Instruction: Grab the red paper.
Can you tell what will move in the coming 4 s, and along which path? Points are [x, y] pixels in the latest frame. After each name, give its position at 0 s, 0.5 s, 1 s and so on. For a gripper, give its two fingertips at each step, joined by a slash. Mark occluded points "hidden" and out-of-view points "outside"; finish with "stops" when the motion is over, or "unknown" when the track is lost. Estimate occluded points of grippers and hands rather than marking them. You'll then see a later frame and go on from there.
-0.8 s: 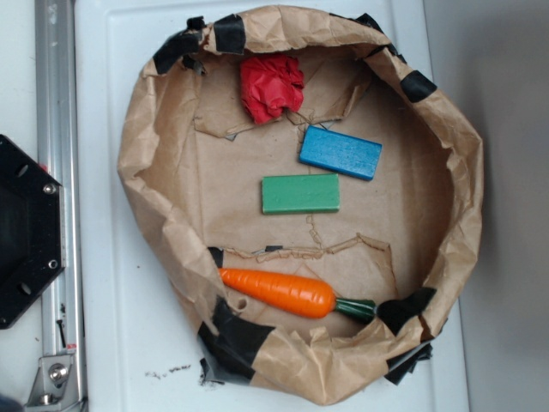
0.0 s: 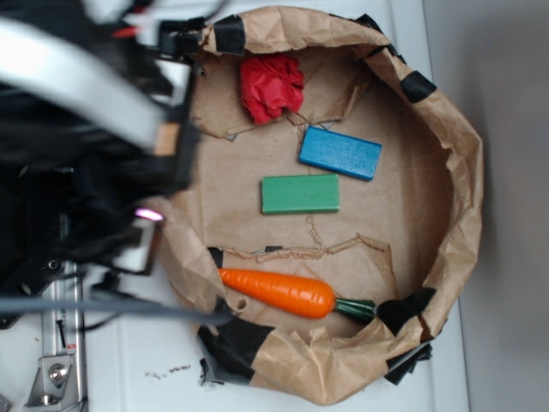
crumpled red paper: [271, 87] hidden hidden hidden hidden [271, 87] [271, 88] [268, 103] [264, 146]
black robot gripper: [150, 232]/[176, 99] [186, 200]/[233, 102] [222, 167]/[290, 106] [233, 140]/[305, 98] [227, 116]/[292, 82] [238, 99]/[292, 78] [249, 101]/[296, 84] [246, 117]/[293, 93] [254, 168]/[298, 131]

